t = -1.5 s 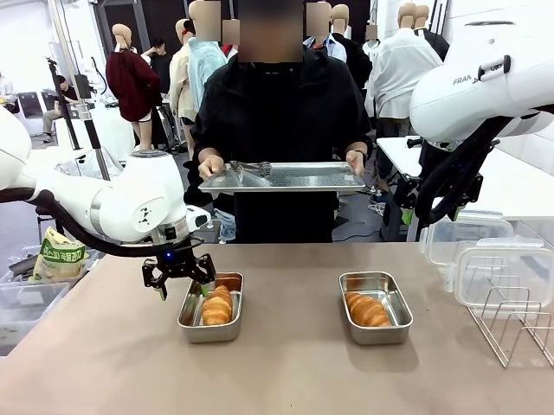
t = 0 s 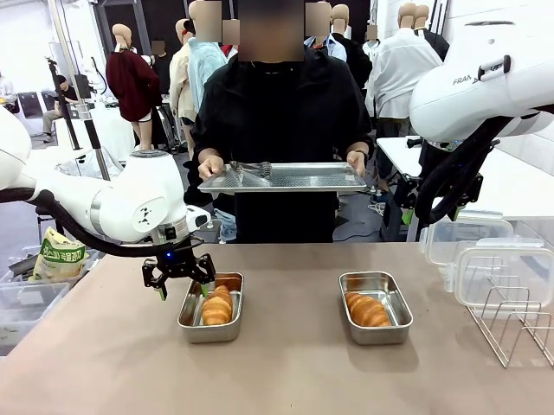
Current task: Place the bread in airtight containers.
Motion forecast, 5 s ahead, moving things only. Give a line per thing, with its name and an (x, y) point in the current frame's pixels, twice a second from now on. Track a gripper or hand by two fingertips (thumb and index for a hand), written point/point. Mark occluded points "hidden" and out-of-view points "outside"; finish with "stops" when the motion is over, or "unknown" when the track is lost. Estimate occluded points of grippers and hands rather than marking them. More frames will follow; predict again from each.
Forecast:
metal tray: (282, 177) (292, 177) (302, 176) (354, 165) (427, 162) (461, 175) stops
metal tongs: (250, 169) (256, 168) (262, 168) hidden hidden hidden hidden hidden hidden hidden hidden
hand on the left: (217, 170)/(213, 179) (223, 170)/(219, 179) (228, 170)/(224, 179) (322, 165)/(323, 174) (414, 161)/(419, 169) outside (370, 187)/(370, 197) (251, 243)/(246, 254) (249, 242)/(245, 253) (246, 242)/(242, 252) (241, 242)/(236, 252)
hand on the right: (351, 163)/(357, 175) (356, 162)/(363, 174) (361, 162)/(369, 172) (380, 149)/(386, 157) (397, 136)/(401, 142) outside outside (354, 234)/(357, 239) (354, 238)/(358, 245) (350, 240)/(355, 248) (341, 240)/(346, 248)
robot's left gripper: (206, 297)/(168, 301) (206, 297)/(168, 301) (206, 297)/(168, 301) (209, 288)/(171, 291) (207, 237)/(166, 240) (210, 230)/(166, 231) stops

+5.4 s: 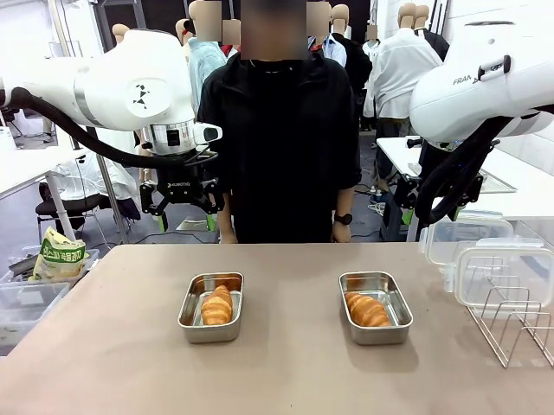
robot's right gripper: (450, 220)/(407, 222) (450, 220)/(408, 222) (458, 215)/(418, 221) (458, 215)/(418, 221) (459, 214)/(422, 222) (486, 221)/(445, 223) (497, 220)/(463, 224) (497, 220)/(463, 224) (497, 220)/(465, 225) (509, 226)/(481, 236) (503, 223)/(502, 240)

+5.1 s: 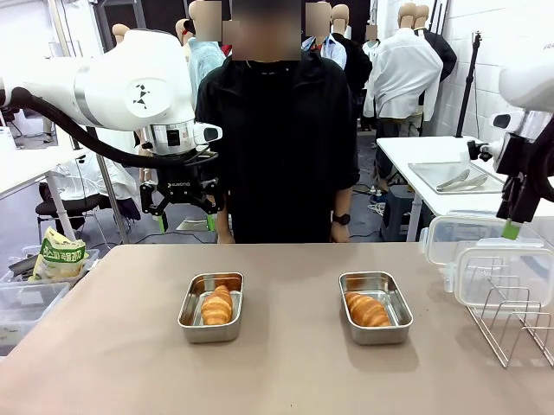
clear plastic lid: (505, 277) (505, 277) (505, 277) (505, 277) (505, 277) (506, 277) (509, 278) (515, 263) (527, 224) (467, 161) (388, 141)
robot's right gripper: (503, 220)/(506, 238) (498, 214)/(519, 234) (488, 227)/(508, 249) (482, 239)/(503, 260) (492, 256)/(515, 276) (494, 264)/(510, 278) (500, 272)/(504, 276) (504, 273)/(506, 274) (528, 219)/(530, 221) (467, 154)/(468, 156) (374, 111)/(376, 113)

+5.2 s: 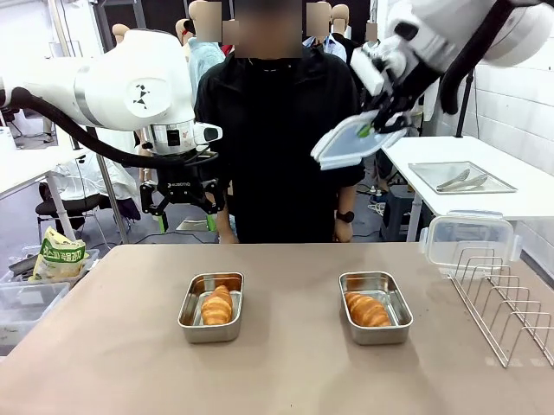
clear plastic lid: (360, 138) (346, 155) (345, 159) (345, 159) (345, 159) (345, 159) (345, 159) (342, 158) (336, 159) (335, 159) (336, 173)
hand on the left: (238, 241)/(234, 252) (240, 241)/(235, 252) (239, 241)/(235, 252) (277, 181)/(280, 190) (296, 166)/(307, 175) (304, 160)/(318, 168) (305, 161)/(319, 168) (303, 161)/(317, 168) (293, 161)/(308, 168) (293, 161)/(307, 168) (300, 172)/(308, 189)
hand on the right: (336, 238)/(339, 246) (336, 238)/(339, 246) (337, 238)/(340, 246) (368, 171)/(365, 184) (377, 159)/(361, 174) (380, 154)/(359, 170) (379, 154)/(358, 170) (376, 153)/(355, 170) (365, 150)/(349, 170) (365, 150)/(348, 170) (356, 161)/(342, 182)
robot's right gripper: (360, 130)/(361, 133) (344, 151)/(346, 154) (344, 154)/(345, 156) (344, 154)/(346, 156) (344, 154)/(345, 156) (344, 154)/(346, 156) (344, 152)/(347, 156) (341, 139)/(354, 160) (343, 137)/(364, 166) (343, 134)/(364, 163) (349, 129)/(372, 159)

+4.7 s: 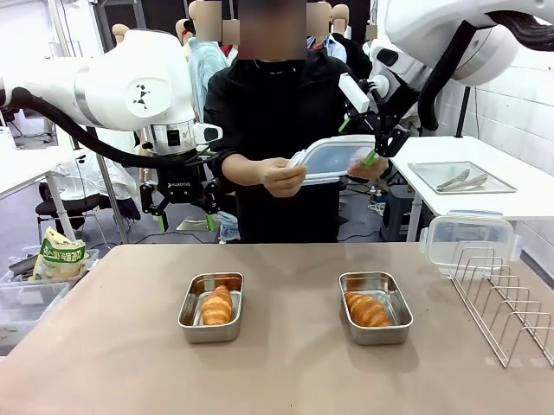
clear plastic lid: (335, 159) (336, 182) (369, 269) (375, 293) stops
hand on the left: (293, 161)/(306, 169) (305, 179)/(309, 203) (345, 271)/(338, 288) (353, 295)/(339, 312) (343, 295)/(331, 316) (286, 268)/(275, 282) (228, 241)/(219, 249) (223, 241)/(214, 244) (243, 242)/(239, 252) (236, 243)/(232, 252) (234, 243)/(230, 252)
hand on the right: (364, 150)/(348, 170) (351, 168)/(338, 189) (391, 255)/(410, 267) (395, 284)/(410, 293) (387, 283)/(408, 296) (373, 263)/(386, 275) (358, 243)/(364, 253) (355, 239)/(359, 248) (344, 240)/(349, 249) (336, 242)/(340, 251) (335, 242)/(339, 251)
robot's right gripper: (343, 134)/(364, 163) (382, 113)/(409, 143) (452, 132)/(486, 158) (467, 167)/(500, 187) (470, 180)/(501, 198) (468, 173)/(496, 191) (463, 177)/(491, 195) (462, 181)/(488, 199) (462, 181)/(488, 198) (458, 193)/(482, 209) (451, 210)/(471, 225)

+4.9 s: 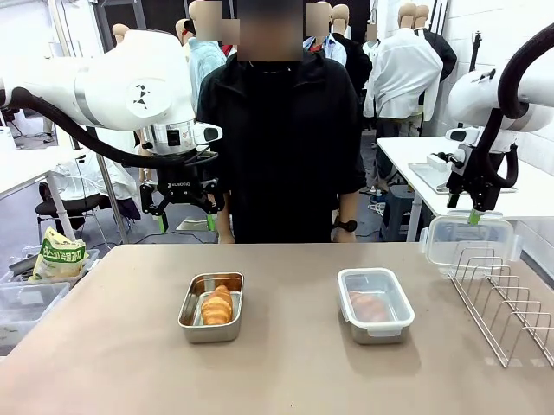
clear plastic lid: (470, 242) (470, 242) (470, 242) (471, 241) (473, 240) (491, 201) (446, 128) (379, 107) (370, 112) stops
hand on the left: (235, 243)/(230, 252) (234, 243)/(229, 252) (235, 243)/(231, 252) (235, 243)/(231, 252) (235, 243)/(230, 252) (235, 243)/(230, 252) (235, 243)/(231, 252) (237, 243)/(232, 252) (238, 243)/(233, 252) (249, 225)/(247, 234) (290, 155)/(295, 162)
hand on the right: (335, 242)/(339, 251) (333, 242)/(338, 251) (335, 243)/(339, 251) (335, 243)/(339, 252) (334, 243)/(338, 252) (333, 242)/(338, 251) (333, 242)/(338, 251) (334, 241)/(338, 250) (334, 240)/(338, 249) (345, 216)/(351, 224) (390, 120)/(403, 122)
robot's right gripper: (452, 207)/(471, 222) (452, 220)/(473, 232) (454, 225)/(471, 236) (457, 235)/(463, 239) (463, 235)/(465, 236) (481, 196)/(483, 197) (440, 125)/(442, 127) (368, 106)/(370, 109) stops

